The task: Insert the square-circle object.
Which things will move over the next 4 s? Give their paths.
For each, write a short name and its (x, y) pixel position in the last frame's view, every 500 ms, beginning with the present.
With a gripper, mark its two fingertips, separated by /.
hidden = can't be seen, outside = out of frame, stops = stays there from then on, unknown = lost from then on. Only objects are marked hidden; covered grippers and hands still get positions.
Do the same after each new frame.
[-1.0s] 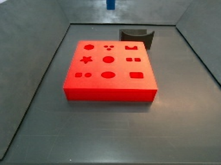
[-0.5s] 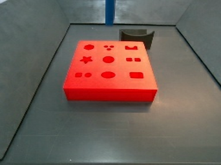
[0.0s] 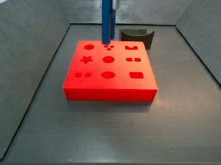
blue square-circle peg: (108, 21) (107, 30) (106, 39) (103, 47) (95, 49) (87, 51) (82, 55) (83, 59) (84, 64)
robot gripper: (114, 9)/(102, 7) (112, 21)/(103, 18) (109, 34)/(103, 29) (105, 44)/(102, 38) (96, 46)/(95, 41) (86, 49)/(87, 43) (80, 53)/(83, 46) (81, 58)/(84, 52) (82, 64)/(85, 57)

